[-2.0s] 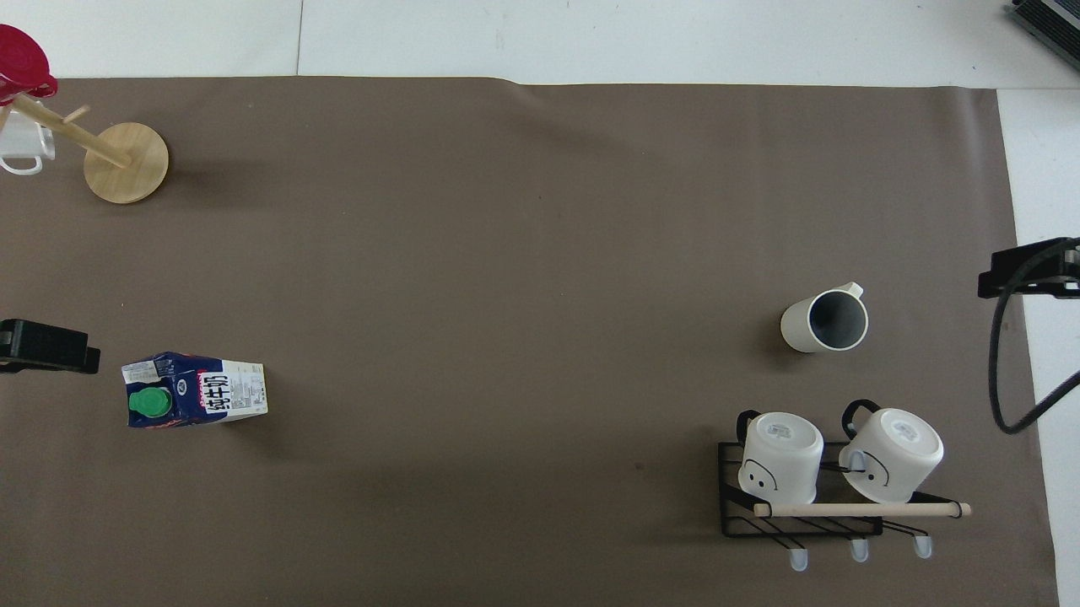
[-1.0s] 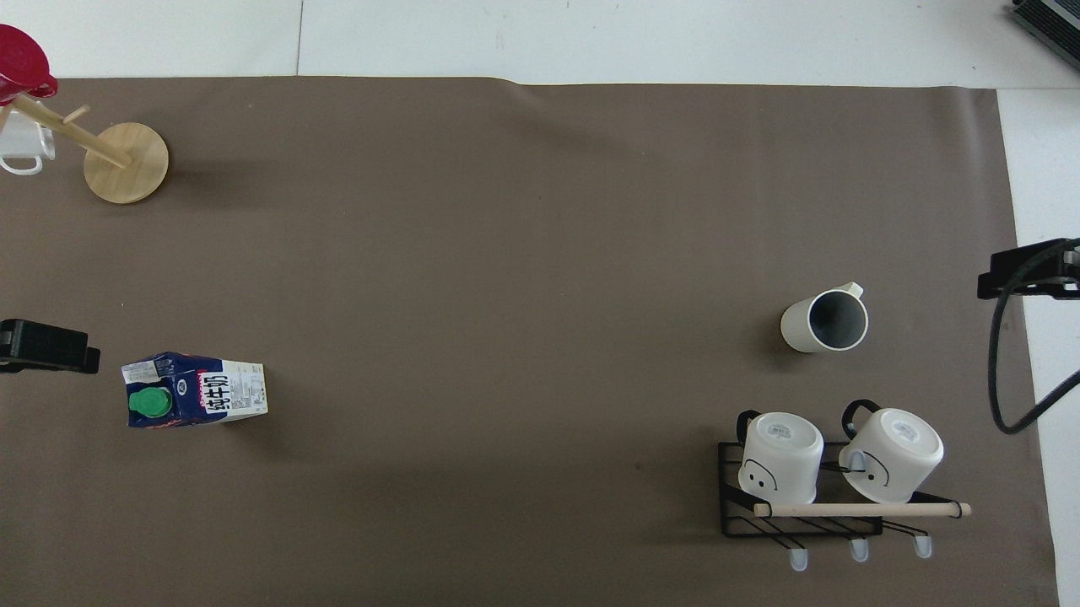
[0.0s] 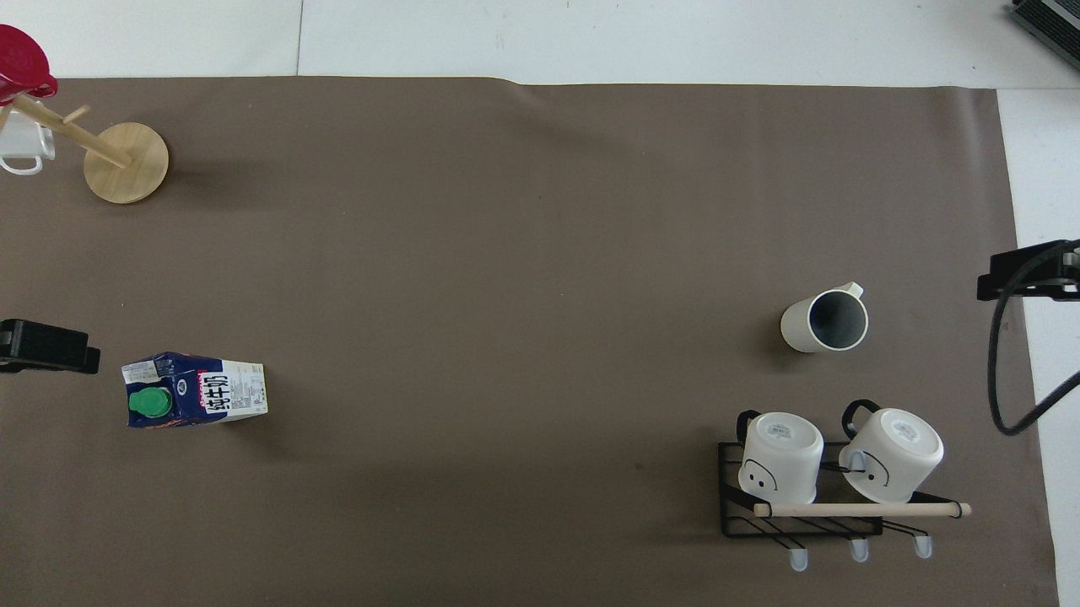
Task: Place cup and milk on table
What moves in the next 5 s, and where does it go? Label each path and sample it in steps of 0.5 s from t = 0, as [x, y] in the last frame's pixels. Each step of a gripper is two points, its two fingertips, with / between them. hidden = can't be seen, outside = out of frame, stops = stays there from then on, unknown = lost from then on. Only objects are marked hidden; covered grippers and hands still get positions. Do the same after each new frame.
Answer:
robot's right gripper: outside/[988, 288] outside/[988, 288] outside/[988, 288] outside/[988, 288] outside/[991, 289] outside/[996, 291] [1077, 308]/[977, 293] [989, 296]/[902, 282] [897, 298]/[824, 282] [856, 310]/[792, 292] [842, 318]/[781, 301]

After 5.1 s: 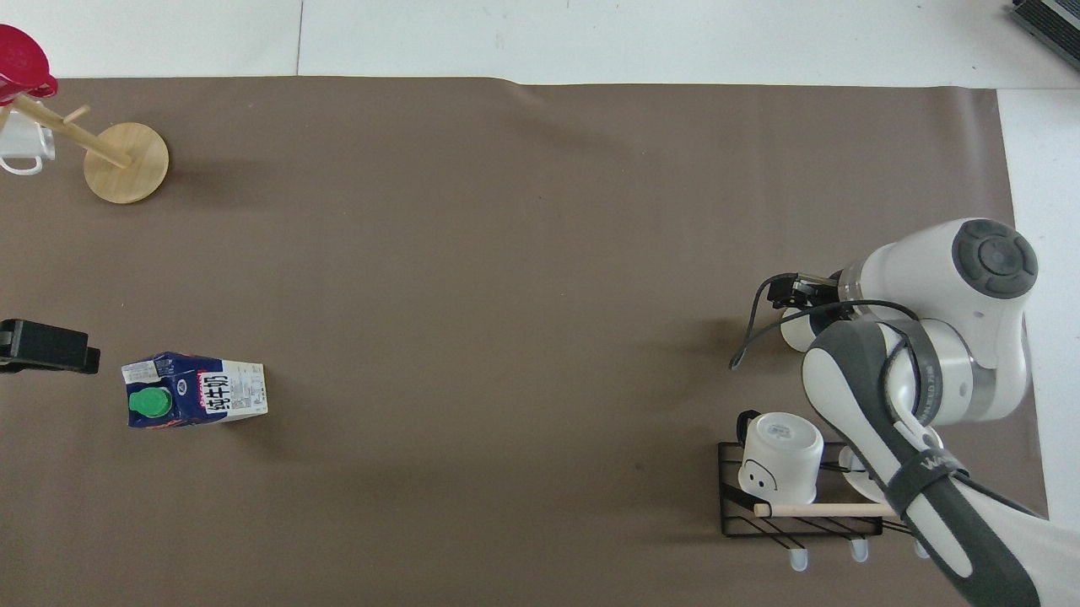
white mug with dark interior: [825, 320] [825, 320] [825, 320] [827, 303] [803, 285] [720, 298] [650, 318] hidden hidden hidden hidden
robot's left gripper: [80, 361]/outside [80, 361]/outside [80, 361]/outside [80, 361]/outside [80, 361]/outside [80, 361]/outside [80, 361]/outside [80, 361]/outside [78, 360]/outside [91, 363]/outside [139, 366]/[54, 370]
robot's right gripper: [840, 318]/[780, 300] [834, 319]/[778, 302] [816, 317]/[789, 308] [805, 297]/[802, 296] [792, 268]/[789, 267] [711, 277]/[708, 276] [627, 300]/[625, 298] [559, 334]/[556, 332] [549, 332]/[546, 331] [548, 339]/[546, 338] [563, 348]/[521, 327]

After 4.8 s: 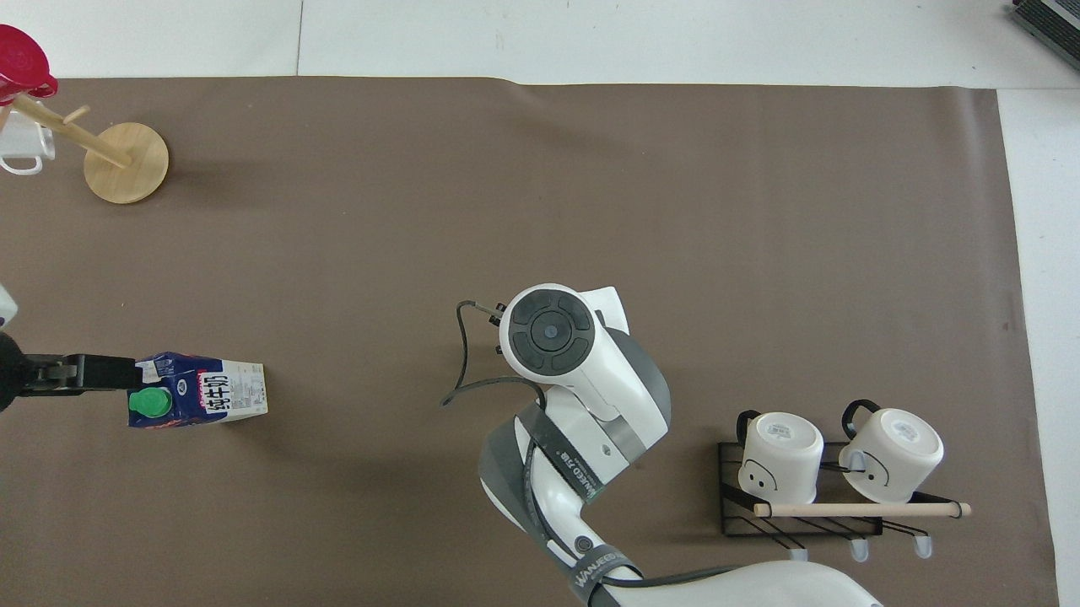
blue milk carton with green cap: [196, 390] [196, 390] [196, 390] [196, 390] [196, 390] [196, 391] [204, 384] [265, 376] [381, 363] [440, 347] [457, 347]
robot's left gripper: [125, 377]/[34, 383] [160, 355]/[80, 357] [187, 357]/[113, 358] [191, 363]/[116, 363] [192, 369]/[118, 370] [184, 374]/[135, 374] [183, 373]/[136, 372] [255, 361]/[206, 363] [397, 344]/[350, 348] [446, 322]/[399, 327] [464, 327]/[416, 330]
robot's right gripper: [556, 346]/[533, 333] [591, 330]/[530, 305] [689, 314]/[619, 291] [793, 302]/[718, 281] [891, 324]/[812, 302] [969, 331]/[889, 313] [1028, 292]/[938, 279] outside/[983, 273] outside/[984, 283] stops

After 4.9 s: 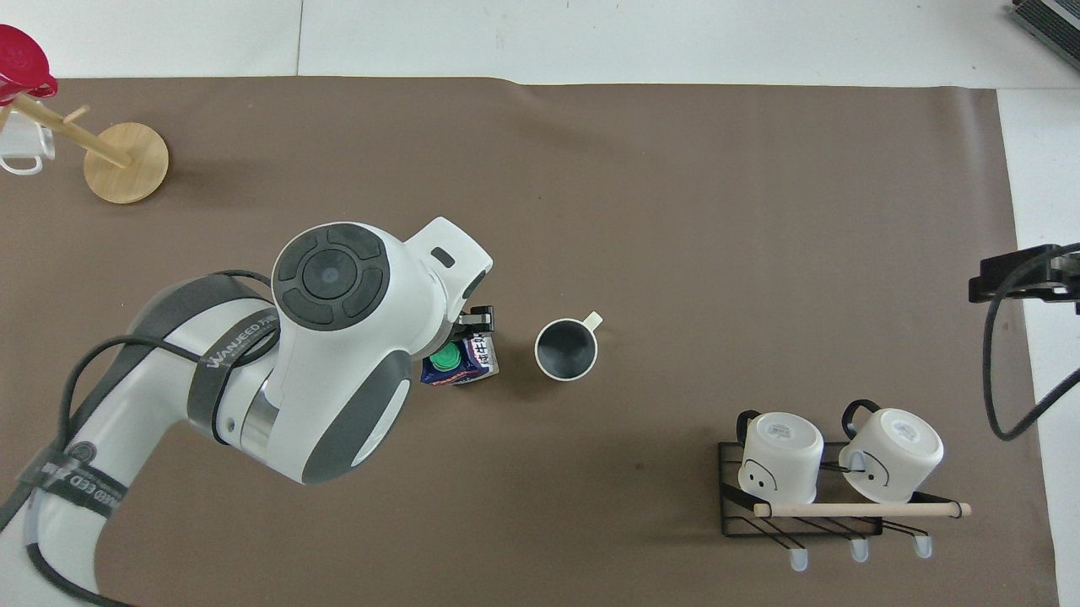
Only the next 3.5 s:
robot's left gripper: [464, 327]/[416, 331] [462, 326]/[413, 328] [465, 328]/[409, 327] [463, 318]/[389, 318] [367, 285]/[280, 290] [172, 294]/[73, 295] [110, 314]/[7, 311] [103, 314]/outside

